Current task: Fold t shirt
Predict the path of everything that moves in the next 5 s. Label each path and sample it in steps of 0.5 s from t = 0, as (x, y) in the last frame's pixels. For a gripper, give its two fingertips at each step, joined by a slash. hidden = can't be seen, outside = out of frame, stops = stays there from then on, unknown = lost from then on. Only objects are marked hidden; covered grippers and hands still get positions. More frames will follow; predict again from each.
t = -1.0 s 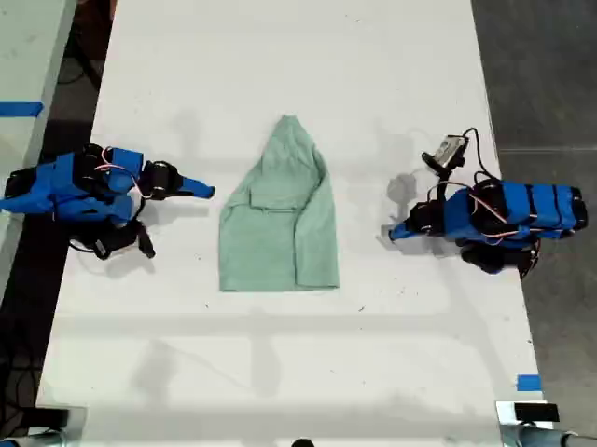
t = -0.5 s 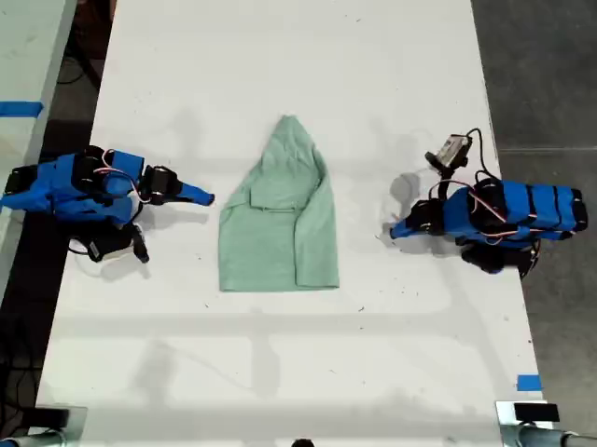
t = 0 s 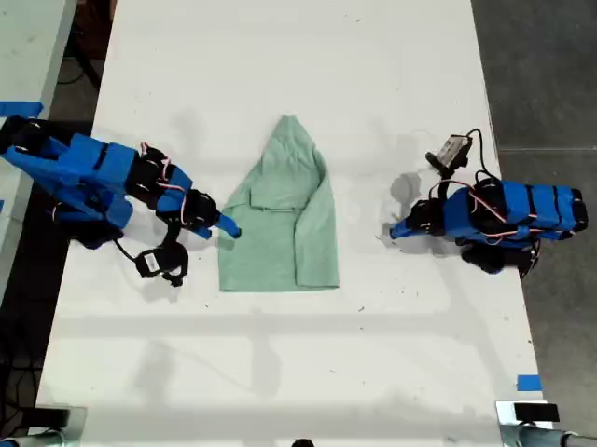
robot's left gripper: (221, 234)/(236, 233) (222, 245)/(240, 246) (230, 237)/(230, 237) (257, 228)/(257, 228) (290, 232)/(292, 232) (290, 234)/(308, 238) (255, 197)/(255, 197) (219, 207)/(219, 207) (215, 203)/(215, 203) stops

